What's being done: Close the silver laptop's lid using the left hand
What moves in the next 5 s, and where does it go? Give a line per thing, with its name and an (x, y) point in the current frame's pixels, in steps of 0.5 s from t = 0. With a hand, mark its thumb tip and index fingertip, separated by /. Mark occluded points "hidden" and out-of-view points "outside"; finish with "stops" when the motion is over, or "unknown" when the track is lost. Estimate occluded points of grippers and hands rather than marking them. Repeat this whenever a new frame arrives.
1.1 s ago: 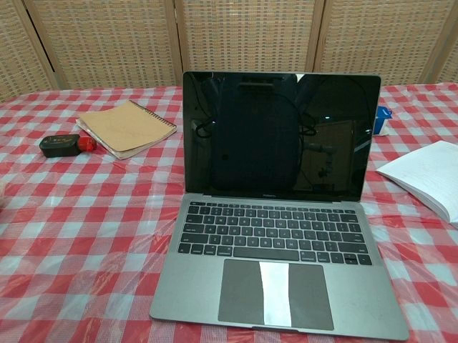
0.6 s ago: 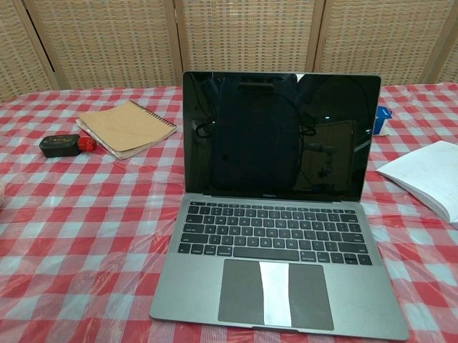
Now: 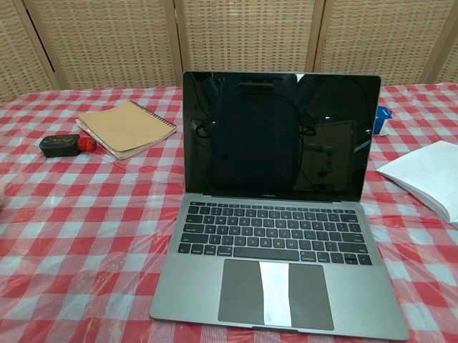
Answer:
silver laptop: (278, 207) (278, 207) (278, 207) (278, 207) (278, 207) (278, 207) (279, 207) (280, 210) (281, 220) (281, 242) (281, 262)
left robot hand: outside (10, 66)/(55, 32) (70, 47)/(115, 30) (170, 16)/(215, 25) (232, 23)/(268, 43) (276, 44)/(302, 71) (287, 42)/(302, 87) (296, 36)/(311, 90) (286, 60)/(303, 118) (257, 106)/(276, 165) (233, 166)/(250, 226)

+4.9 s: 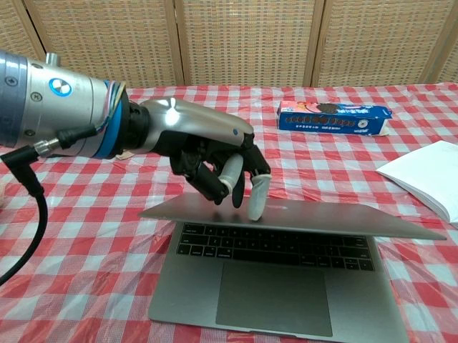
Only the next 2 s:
left robot hand: (236, 157)/(254, 218) (221, 202)/(235, 259) (220, 227)/(232, 282) (217, 232)/(237, 284) (169, 176)/(212, 121)

